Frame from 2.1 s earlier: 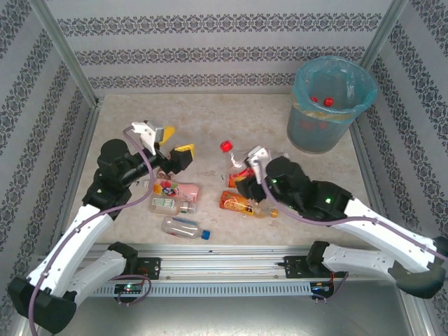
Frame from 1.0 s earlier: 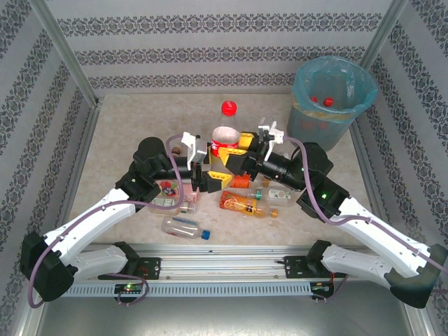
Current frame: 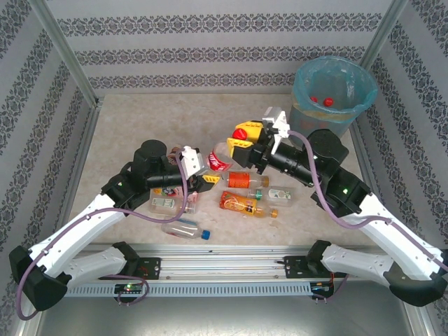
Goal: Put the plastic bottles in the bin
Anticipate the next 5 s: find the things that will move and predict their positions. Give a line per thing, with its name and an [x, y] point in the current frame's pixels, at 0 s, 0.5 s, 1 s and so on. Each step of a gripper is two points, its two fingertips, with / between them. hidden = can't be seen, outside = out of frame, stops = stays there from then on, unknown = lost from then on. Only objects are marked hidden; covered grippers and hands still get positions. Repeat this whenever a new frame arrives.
cola bottle with red cap: [220, 157] [226, 150] [253, 120] hidden hidden hidden hidden hidden [319, 100] stops
robot's left gripper: [217, 167]/[219, 178] [215, 166]/[219, 180] [207, 142]/[222, 170] [242, 100]/[255, 128] [242, 102]/[255, 130] [241, 105]/[255, 132] [232, 104]/[248, 132] [208, 137]/[219, 166] [219, 186]/[220, 210] [241, 193]/[239, 210] [242, 199]/[240, 213]
robot's right gripper: [227, 141]/[236, 130] [229, 139]/[235, 132] [275, 80]/[286, 76] [343, 45]/[354, 44] [340, 77]/[349, 77] [336, 94]/[344, 94] [330, 84]/[353, 86] [297, 101]/[318, 97] [262, 160]/[276, 151] [284, 159]/[302, 150] [285, 162]/[302, 153]

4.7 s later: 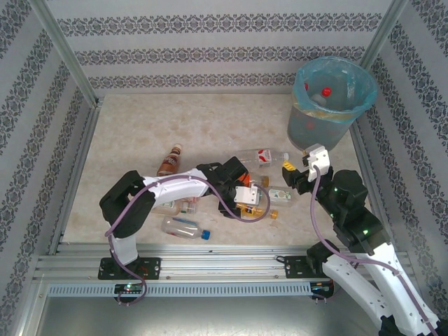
orange soda bottle with orange cap: [247, 206] [247, 207] [246, 206] [248, 170] [249, 143] [248, 136] [247, 139] [248, 137] [296, 86] hidden hidden
robot's left gripper: [242, 197]/[240, 214] [242, 198]/[239, 213] [240, 199]/[237, 211] [239, 178]/[239, 191] [238, 139]/[243, 152] [235, 138]/[241, 151] [236, 140]/[241, 153] [232, 129]/[245, 155] [226, 114]/[244, 142] stops
robot's right gripper: [285, 161]/[302, 153] [285, 162]/[302, 154] [289, 159]/[306, 151] [288, 143]/[305, 136] [267, 120]/[280, 116] [267, 120]/[280, 120] [267, 119]/[274, 120] [272, 117]/[276, 117] [320, 65]/[326, 66] [332, 58]/[339, 57] [341, 73]/[347, 73]

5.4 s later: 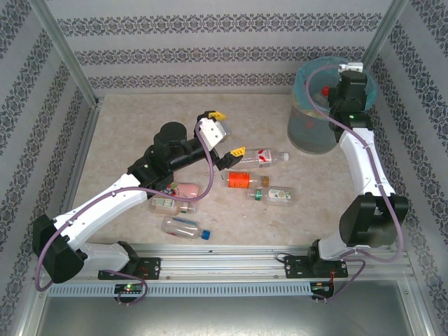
clear bottle with blue cap: [185, 228] [185, 228] [185, 228] [185, 228] [185, 228] [185, 228] [186, 228] [186, 226] [196, 212] [203, 200] [211, 189]
robot's left gripper: [226, 119]/[243, 147] [226, 120]/[243, 148] [228, 122]/[245, 149] [227, 123]/[243, 150] [217, 165]/[222, 189] [191, 214]/[189, 233] [188, 221]/[184, 241] [186, 221]/[182, 239] [194, 209]/[192, 223] [215, 176]/[219, 191] [219, 172]/[224, 185]
robot's right gripper: [347, 88]/[353, 88] [344, 99]/[350, 100] [339, 98]/[350, 99] [344, 68]/[360, 71] [321, 88]/[337, 89] [290, 114]/[304, 112] [292, 117]/[306, 115] [292, 117]/[306, 115] [288, 119]/[301, 116] [242, 154]/[246, 143] [232, 165]/[236, 154]

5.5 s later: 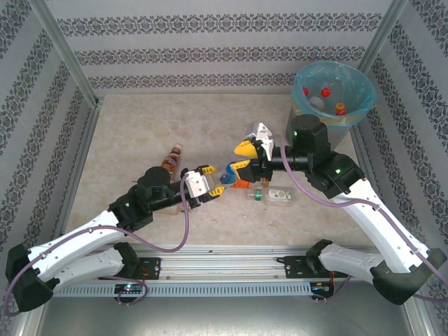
orange soda bottle with orange cap: [337, 113] [337, 113] [337, 113] [337, 113] hidden hidden hidden [332, 104] [331, 103] [330, 103] hidden
clear bottle with blue cap: [218, 178] [219, 175] [220, 175] [233, 149] [252, 113] hidden hidden hidden [331, 107] [329, 108] hidden
robot's left gripper: [218, 172]/[223, 185] [219, 170]/[224, 183] [219, 170]/[224, 183] [212, 152]/[226, 179] [219, 136]/[236, 165] [223, 136]/[239, 165] [221, 136]/[238, 165] [221, 138]/[237, 166] [221, 138]/[237, 166] [218, 138]/[235, 164] [202, 151]/[214, 170]
robot's right gripper: [230, 168]/[234, 153] [227, 176]/[230, 160] [230, 168]/[232, 160] [234, 153]/[236, 147] [302, 76]/[309, 74] [350, 73]/[358, 72] [338, 90]/[345, 90] [341, 101]/[346, 102] [335, 94]/[348, 97] [332, 72]/[347, 75] [288, 103]/[303, 100]

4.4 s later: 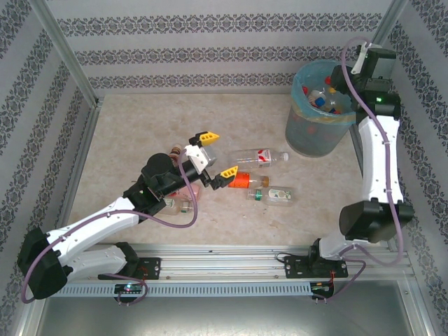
clear bottle with green cap: [271, 195] [271, 195] [271, 195] [271, 196] [273, 197] [274, 197] [268, 189] [255, 135] [248, 127] [260, 117] [281, 104]
robot's left gripper: [220, 138]/[237, 165] [200, 142]/[214, 163] [242, 180]/[245, 198] [263, 188]/[262, 203] [261, 190]/[261, 205] [258, 194]/[259, 205] [253, 191]/[254, 200] [239, 142]/[244, 152] [234, 135]/[240, 145] [228, 129]/[240, 147] [230, 117]/[246, 138]
robot's right gripper: [338, 73]/[353, 76] [294, 96]/[309, 95] [296, 120]/[310, 117] [313, 127]/[329, 124] [309, 126]/[325, 123] [308, 126]/[325, 123] [306, 126]/[322, 123] [270, 115]/[289, 107] [256, 114]/[267, 110] [257, 115]/[266, 111] [323, 79]/[343, 79]

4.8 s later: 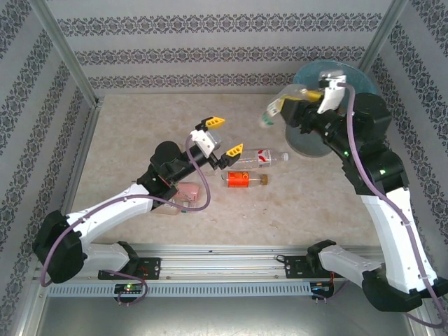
cola bottle with red cap: hidden hidden [317, 96] [317, 96] [317, 96] [317, 96] [317, 96] [315, 96] [309, 96] [305, 97] [305, 97]
orange soda bottle with orange cap: hidden hidden hidden hidden hidden [330, 103] [330, 103] [328, 102] [322, 101] [315, 102] [315, 102]
clear bottle with blue cap: hidden hidden [329, 108] [328, 108] [329, 108] [329, 108] [329, 108] [328, 109] [325, 111] [321, 114] [321, 114]
clear bottle with green cap: [281, 104] hidden hidden hidden hidden [337, 102] hidden hidden hidden hidden hidden
robot's left gripper: [225, 122]/[241, 143] [235, 119]/[250, 141] [238, 126]/[252, 147] [239, 126]/[253, 147] [239, 125]/[253, 146] [232, 127]/[247, 147] [228, 129]/[244, 149] [228, 130]/[244, 150] [228, 132]/[244, 152] [230, 134]/[245, 154] [232, 134]/[247, 154]
robot's right gripper: [284, 98]/[299, 95] [344, 72]/[364, 73] [331, 86]/[349, 86] [326, 83]/[344, 82] [335, 67]/[355, 66] [331, 72]/[348, 72] [337, 64]/[354, 64] [339, 87]/[354, 89] [338, 96]/[352, 98] [334, 79]/[353, 83] [336, 76]/[346, 78]

